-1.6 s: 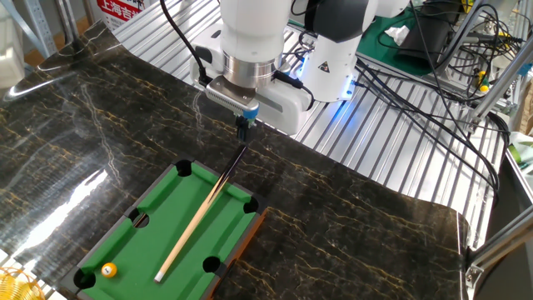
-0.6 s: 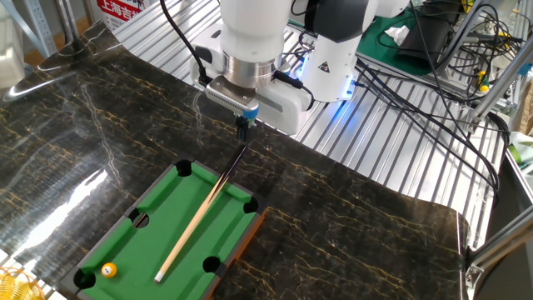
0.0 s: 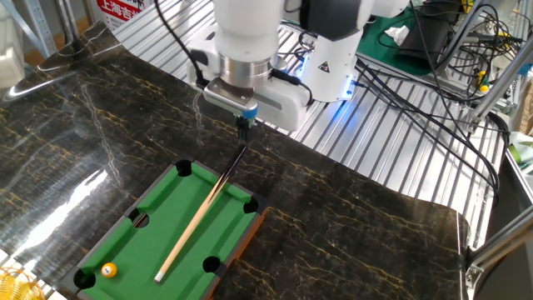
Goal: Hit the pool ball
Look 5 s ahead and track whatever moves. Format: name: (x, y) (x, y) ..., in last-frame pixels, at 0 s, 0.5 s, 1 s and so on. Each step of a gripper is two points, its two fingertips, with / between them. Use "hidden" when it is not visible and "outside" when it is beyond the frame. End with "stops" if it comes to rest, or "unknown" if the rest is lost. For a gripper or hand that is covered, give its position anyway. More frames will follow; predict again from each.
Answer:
gripper: (244, 138)/(244, 138) (246, 138)/(246, 138) (241, 140)/(241, 140) (235, 144)/(235, 144) (232, 150)/(232, 150) (234, 155)/(234, 155) stops

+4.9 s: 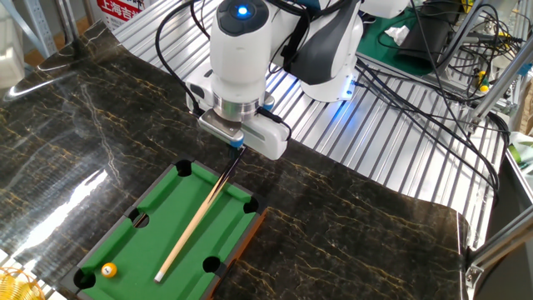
gripper: (235, 157)/(235, 157) (235, 157)/(235, 157) (235, 160)/(235, 160) (230, 159)/(230, 159) (232, 160)/(232, 160) (233, 161)/(233, 161) (233, 161)/(233, 161) (233, 161)/(233, 161) (228, 159)/(238, 164) (222, 152)/(254, 167) (226, 150)/(258, 165)

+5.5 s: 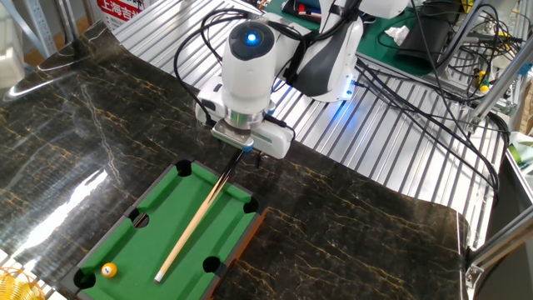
gripper: (225, 150)/(257, 165) (226, 150)/(257, 165) (225, 151)/(257, 166) (225, 159)/(256, 174) (223, 155)/(254, 171) (220, 158)/(251, 174) stops

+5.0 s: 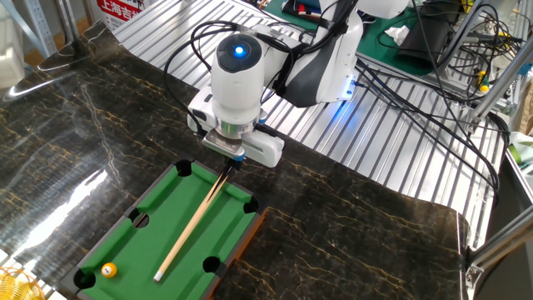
wooden pool cue with black handle: (200, 213) (193, 213) (187, 212) (191, 212) (192, 209) (192, 211) (188, 216) (186, 214) (185, 213) stops
gripper: (219, 158)/(250, 173) (230, 164)/(235, 166) (231, 164)/(236, 167) (237, 165)/(242, 168) (245, 164)/(250, 168) (246, 164)/(250, 169) (243, 167)/(247, 171) (241, 165)/(246, 169) (241, 165)/(245, 169) stops

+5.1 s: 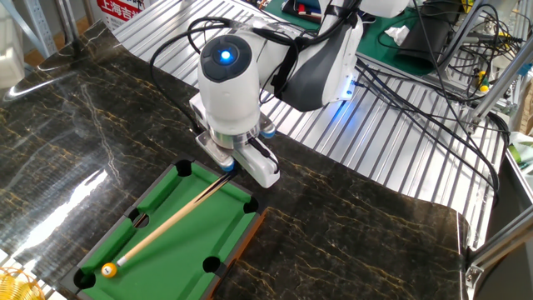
wooden pool cue with black handle: (182, 214) (179, 217) (169, 227) (168, 229) (183, 227) (197, 226) (201, 226) (196, 228) (195, 229) (193, 233) (192, 233)
yellow pool ball: (109, 270) (106, 271) (94, 277) hidden hidden (142, 222) (142, 222) hidden hidden hidden hidden
gripper: (239, 168)/(243, 172) (239, 168)/(243, 173) (226, 179)/(230, 183) (231, 180)/(235, 185) (252, 167)/(256, 171) (255, 166)/(259, 170) (246, 169)/(251, 173) (241, 173)/(246, 176) (241, 174)/(246, 177) (237, 177)/(242, 180) (237, 177)/(242, 180)

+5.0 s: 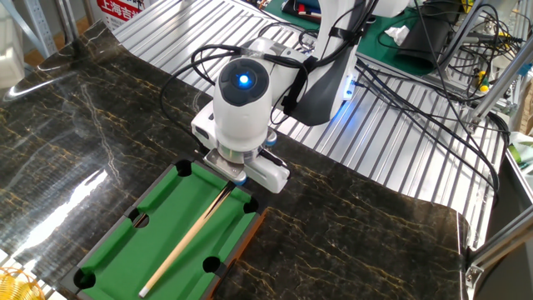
gripper: (237, 177)/(242, 181) (237, 172)/(242, 175) (237, 172)/(241, 175) (236, 172)/(241, 175) (236, 172)/(241, 175) (236, 172)/(241, 175) (223, 164)/(254, 184) (222, 158)/(256, 177) stops

